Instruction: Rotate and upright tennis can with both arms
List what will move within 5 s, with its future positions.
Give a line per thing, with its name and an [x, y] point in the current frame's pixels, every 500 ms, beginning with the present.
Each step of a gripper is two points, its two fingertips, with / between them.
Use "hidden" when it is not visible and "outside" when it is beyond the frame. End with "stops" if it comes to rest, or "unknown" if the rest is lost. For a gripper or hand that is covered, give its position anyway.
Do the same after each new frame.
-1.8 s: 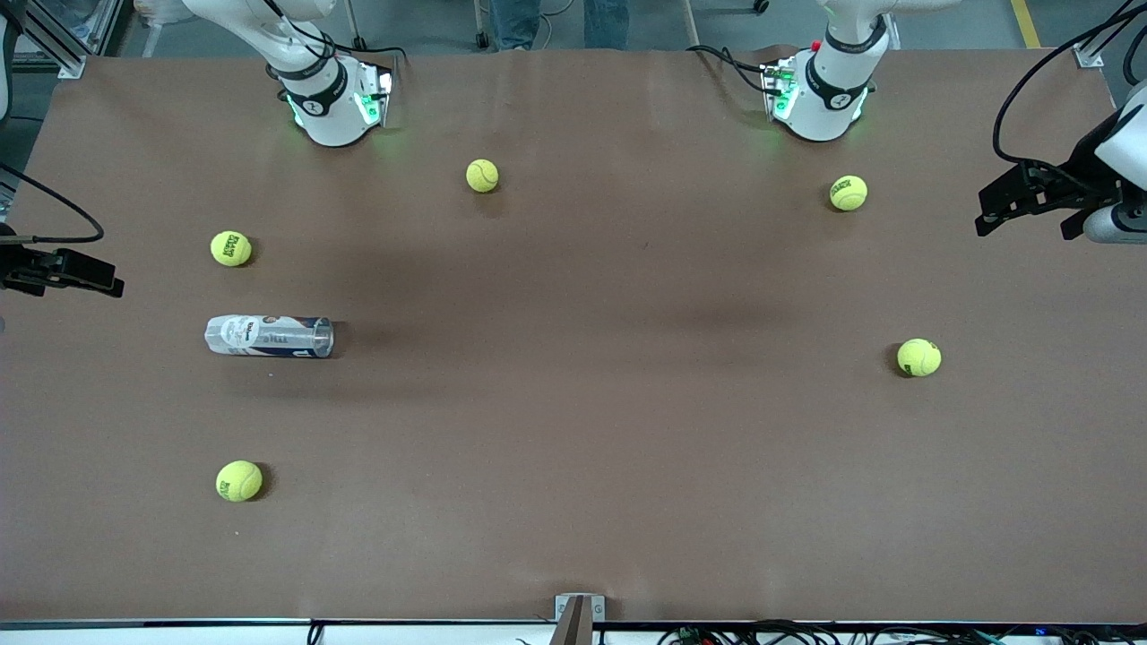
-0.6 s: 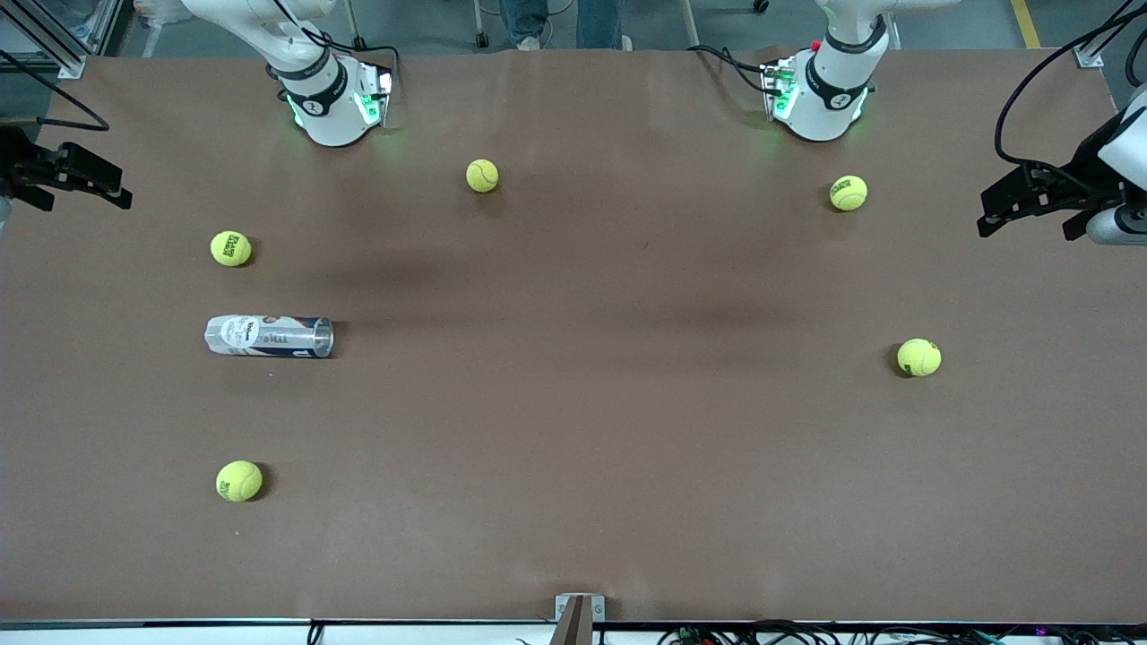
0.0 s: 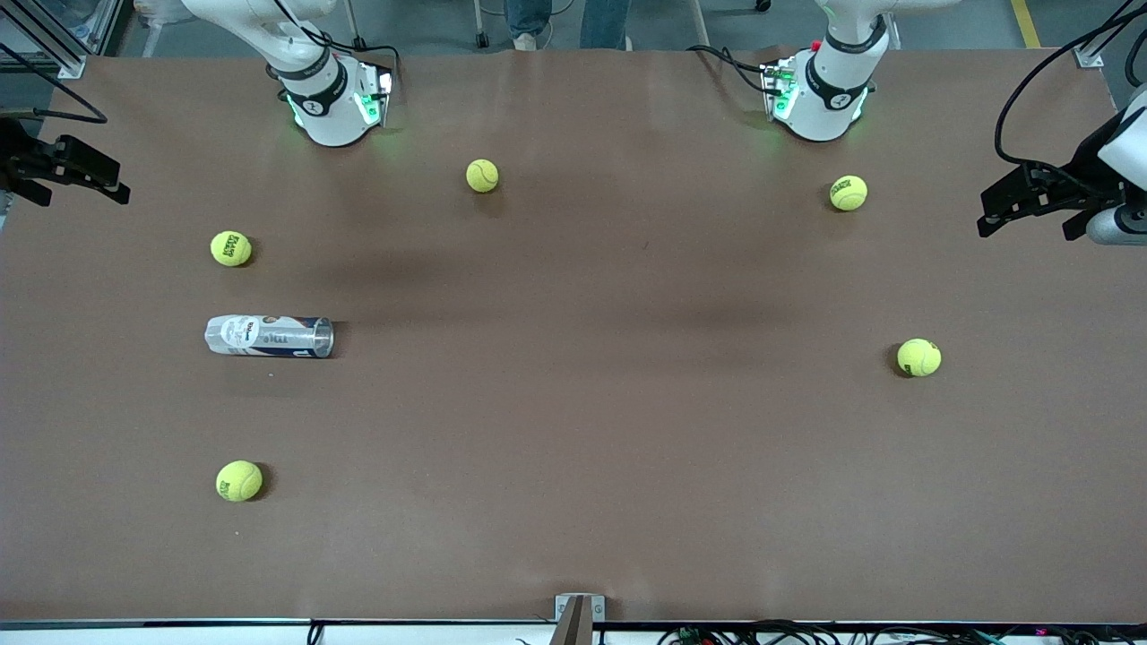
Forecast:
clear tennis ball can with white and blue label: [269, 337] [269, 337] [269, 337] [269, 337] [269, 337] [269, 337] [269, 337] [269, 337] [269, 337] [271, 334] [316, 334]
robot's right gripper: [52, 199]/[125, 197] [53, 199]/[125, 197] [48, 208]/[121, 207] [63, 239]/[130, 245] [86, 232]/[120, 282] [151, 278]/[159, 335] [207, 300]/[207, 352] [241, 308]/[237, 356] [259, 312]/[255, 357] [278, 315]/[276, 353] [300, 319]/[303, 346]

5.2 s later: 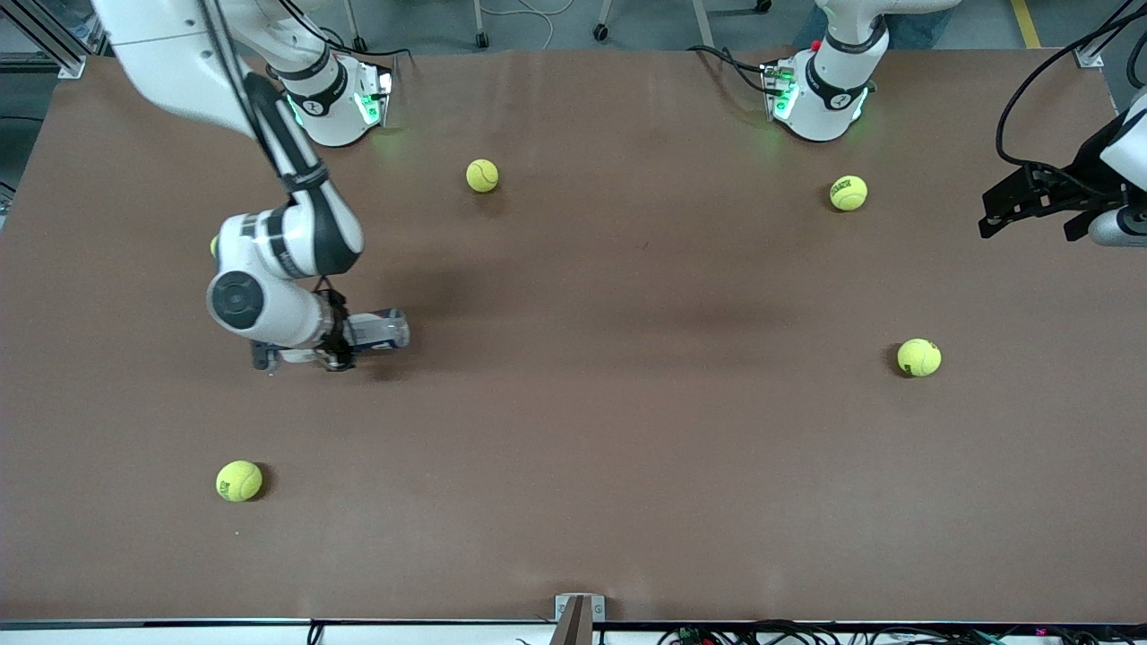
clear tennis ball can with white and blue label: [346, 335] [466, 328] [563, 332] [613, 336] [628, 335] [630, 337] stops
robot's left gripper: [985, 231]/[1064, 234] [987, 232]/[1066, 234] [987, 232]/[1066, 234] [987, 232]/[1066, 234] [996, 232]/[1075, 233] [994, 235]/[1072, 236] [888, 264]/[955, 259] [798, 301]/[848, 296] [758, 317]/[784, 315] [734, 316]/[740, 320] [718, 325]/[721, 331]
robot's right gripper: [349, 322]/[352, 350] [468, 314]/[473, 344] [572, 321]/[576, 350] [619, 330]/[620, 357] [630, 324]/[634, 356] [631, 317]/[637, 358] [636, 314]/[643, 354] [645, 295]/[652, 338] [603, 297]/[616, 345] [431, 333]/[472, 377] [238, 370]/[297, 388]

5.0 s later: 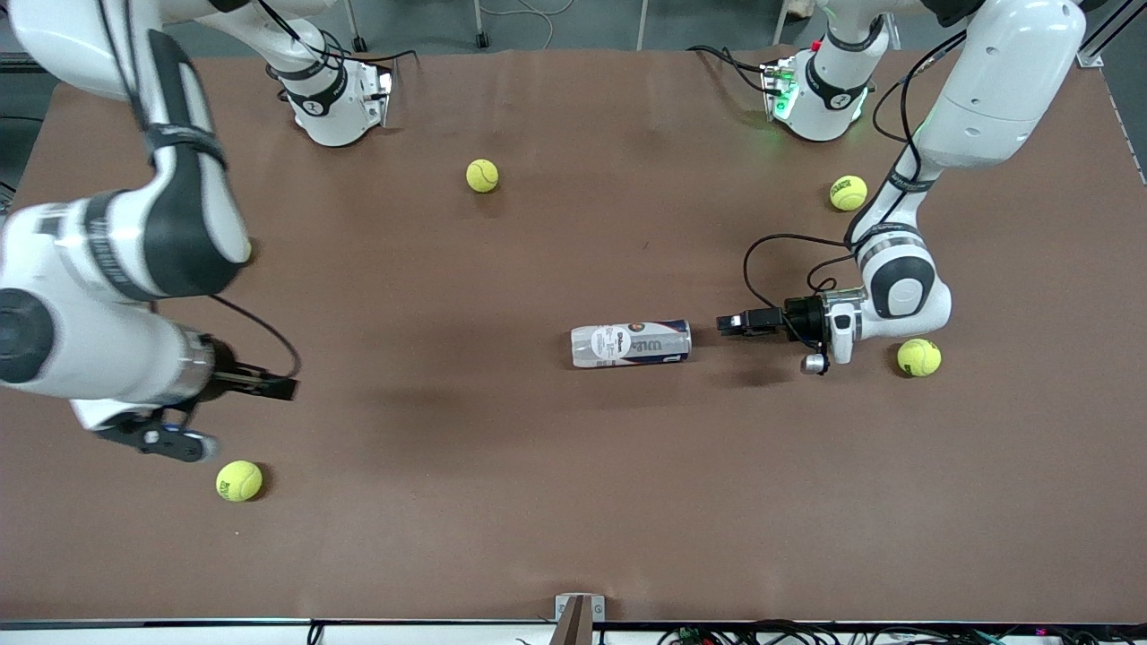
clear tennis ball can with white and blue label: [631, 344] [631, 344] [630, 345] [629, 348] [634, 368] [656, 340] [629, 327] [602, 314] [576, 302] [569, 299] [566, 303]
robot's left gripper: [718, 325]/[720, 331] [689, 339]/[694, 345] [669, 346]/[675, 350] [664, 351]/[665, 352] [671, 370]/[672, 370] [690, 344]/[690, 345] [658, 321]/[659, 321] [604, 307]/[606, 307] [560, 301]/[562, 300] [549, 293]/[550, 292] [536, 294]/[561, 289]
robot's right gripper: [232, 371]/[291, 388] [80, 355]/[146, 359] [65, 345]/[131, 349] [65, 329]/[134, 331] [68, 310]/[139, 311] [56, 297]/[128, 300] [63, 257]/[134, 260] [40, 212]/[115, 215] [43, 211]/[117, 211] [31, 219]/[107, 213] [29, 215]/[105, 209]

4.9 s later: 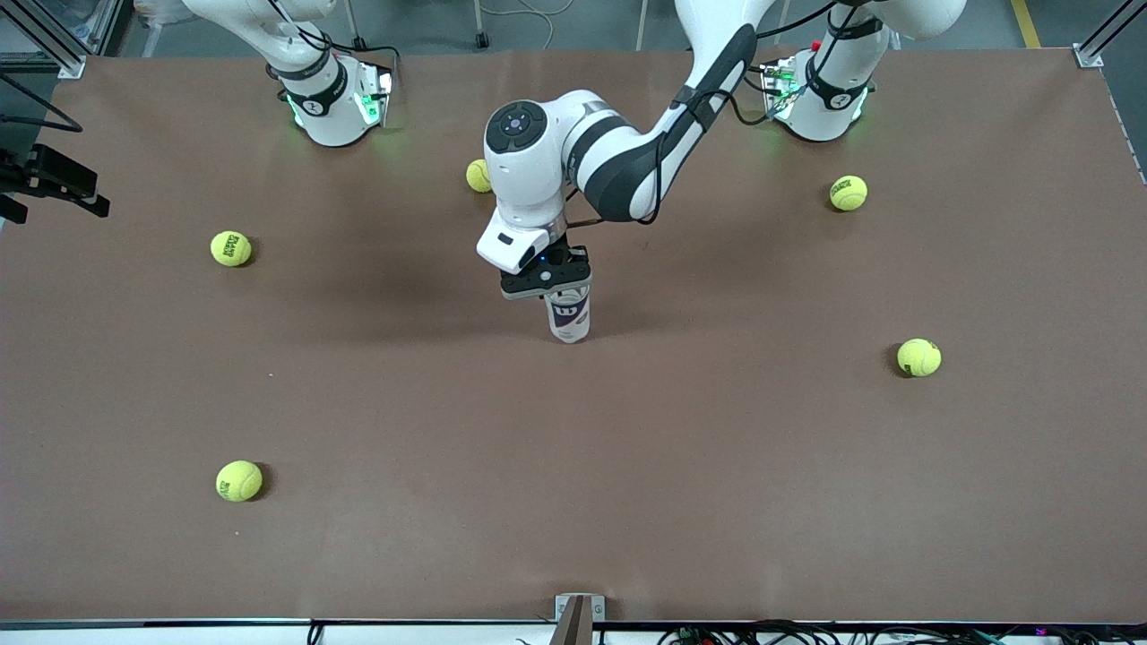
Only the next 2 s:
robot's left gripper: [541, 294]/[556, 291] [520, 295]/[565, 286] [566, 317]/[628, 301] [745, 356]/[811, 334] [950, 323]/[1023, 309]

